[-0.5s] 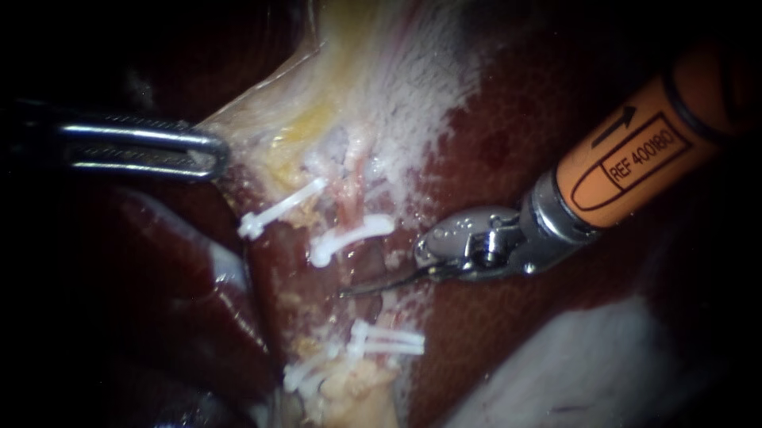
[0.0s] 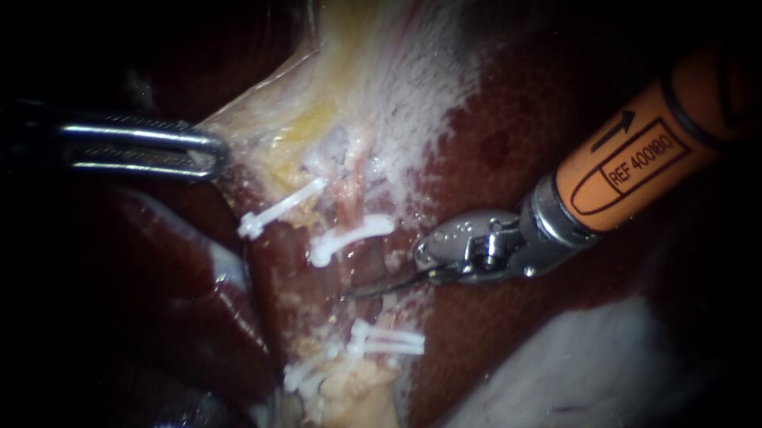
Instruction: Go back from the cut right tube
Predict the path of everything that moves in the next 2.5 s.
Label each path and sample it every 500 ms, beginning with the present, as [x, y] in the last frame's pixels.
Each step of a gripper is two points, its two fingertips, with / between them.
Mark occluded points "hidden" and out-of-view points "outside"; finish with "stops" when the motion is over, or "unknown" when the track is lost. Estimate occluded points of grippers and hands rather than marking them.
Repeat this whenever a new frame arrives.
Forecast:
pale gallbladder with clipped tubes: [331, 109] [331, 109] [331, 109] [331, 109] [334, 111] [345, 115]
left gripper: [226, 150]/[223, 170] [225, 151]/[221, 171] [223, 151]/[219, 171] [222, 151]/[219, 171] [232, 154]/[228, 173] [254, 159]/[250, 180]
right gripper: [341, 296]/[342, 300] [346, 277]/[358, 326] [373, 267]/[392, 323] [440, 242]/[459, 300] [470, 200]/[496, 265] [472, 201]/[498, 269]

